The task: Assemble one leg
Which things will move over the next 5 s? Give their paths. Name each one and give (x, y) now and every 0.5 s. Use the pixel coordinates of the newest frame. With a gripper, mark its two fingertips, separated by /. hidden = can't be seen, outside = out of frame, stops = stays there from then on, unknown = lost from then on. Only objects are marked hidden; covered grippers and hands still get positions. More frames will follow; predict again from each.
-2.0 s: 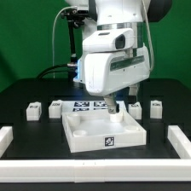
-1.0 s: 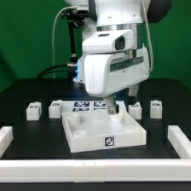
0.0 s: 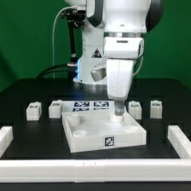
white square tabletop: (102, 130) (102, 130) (102, 130) (102, 130) (102, 130) (102, 130) (104, 129) (104, 129) (98, 135) (97, 136) (106, 140)
gripper: (119, 114)/(122, 106) (108, 115)/(105, 106) (104, 116)/(95, 106) (98, 118)/(90, 108) (95, 121)/(88, 111) (92, 118)/(89, 114) (91, 117)/(91, 116) (91, 117)/(91, 116) (90, 123)/(90, 122) (91, 123)/(91, 122) (103, 125)/(103, 124)

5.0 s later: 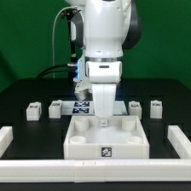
white square tabletop: (106, 140) (134, 143) (140, 147) stops
gripper: (103, 125)/(103, 124) (126, 129)/(125, 128) (130, 131)/(130, 130) (131, 135)/(128, 128) (132, 138)/(127, 126) (129, 131)/(125, 120) (125, 112)/(123, 103) (121, 112)/(129, 104) (123, 109)/(145, 105) (140, 106)/(165, 104) (147, 105)/(172, 103)

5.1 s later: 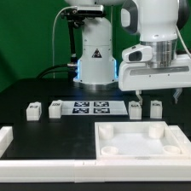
white table leg: (156, 109) (156, 109) (156, 109) (156, 109) (156, 109) (156, 109) (157, 109) (157, 109) (158, 100) (160, 87) (164, 87)
gripper: (146, 105)/(171, 104) (143, 102)/(168, 102) (143, 100)/(167, 101) (147, 101)/(171, 101) (144, 104)/(168, 104) (146, 108)/(170, 108) (149, 108)/(163, 108) (151, 109)/(161, 109) (151, 101)/(161, 101) (155, 82)/(166, 82) (158, 85)/(170, 85)

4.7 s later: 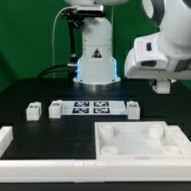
white table leg: (162, 87) (166, 87) (166, 88) (166, 90) (165, 99) (166, 103) (171, 108) (174, 117) (174, 125) (175, 128) (175, 130)
gripper: (156, 84)/(167, 84) (160, 86)/(171, 85) (161, 86)/(173, 84) (159, 87)/(172, 86) (156, 100)/(170, 98) (157, 99)/(171, 97) (163, 104)/(177, 103) (164, 119)/(178, 117) (165, 121)/(179, 119) (167, 125)/(180, 124) (165, 126)/(180, 124)

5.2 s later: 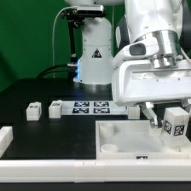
gripper: (163, 126)/(182, 124) (157, 127)/(188, 124) (159, 128)/(189, 124) (158, 125)/(189, 119) (157, 128)/(188, 119) (162, 127)/(181, 121) (164, 126)/(179, 122) (164, 123)/(181, 124) (168, 122)/(181, 127) (166, 120)/(186, 129) (156, 123)/outside

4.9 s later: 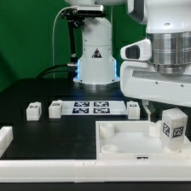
gripper: (157, 122)/outside (158, 125)/outside (163, 127)/(187, 121) (168, 126)/(182, 122) (165, 125)/(182, 125) (165, 124)/(180, 127) (173, 124)/(181, 129) (179, 123)/(183, 129) (166, 123)/(189, 132) (158, 127)/outside (158, 127)/outside

